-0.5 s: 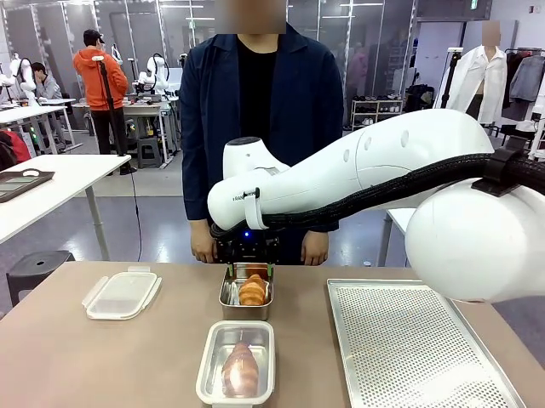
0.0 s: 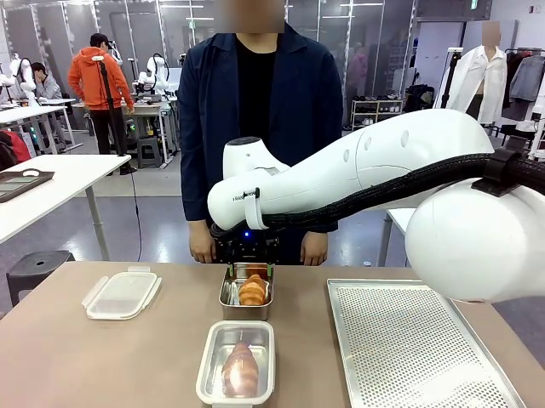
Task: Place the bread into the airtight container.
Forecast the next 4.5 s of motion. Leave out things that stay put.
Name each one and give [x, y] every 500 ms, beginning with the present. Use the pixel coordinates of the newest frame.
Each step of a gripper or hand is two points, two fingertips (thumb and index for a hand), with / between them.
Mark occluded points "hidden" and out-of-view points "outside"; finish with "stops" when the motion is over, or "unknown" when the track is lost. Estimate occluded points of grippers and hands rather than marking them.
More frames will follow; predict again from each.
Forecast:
translucent plastic container lid: [122, 294] [129, 288] [137, 281] [157, 271] [227, 243] [247, 283] stops
human hand on the left: [215, 257]/[209, 263] [198, 255]/[193, 261] [181, 254]/[177, 260] [175, 251]/[171, 259] [213, 240]/[207, 258] [226, 282]/[214, 296] [230, 286]/[209, 305] [242, 292]/[244, 314] [238, 280]/[243, 298] [209, 253]/[210, 264]
human hand on the right: [301, 259]/[307, 265] [280, 253]/[283, 260] [258, 246]/[258, 255] [243, 239]/[242, 250] [256, 231]/[262, 243] [264, 285]/[285, 295] [264, 287]/[278, 314] [251, 269]/[247, 284] [248, 243]/[245, 258] [308, 230]/[314, 238]
robot's right gripper: [267, 275]/[233, 274] [275, 245]/[240, 243] [340, 223]/[301, 223] [443, 175]/[396, 172] outside/[488, 116] outside/[519, 122] stops

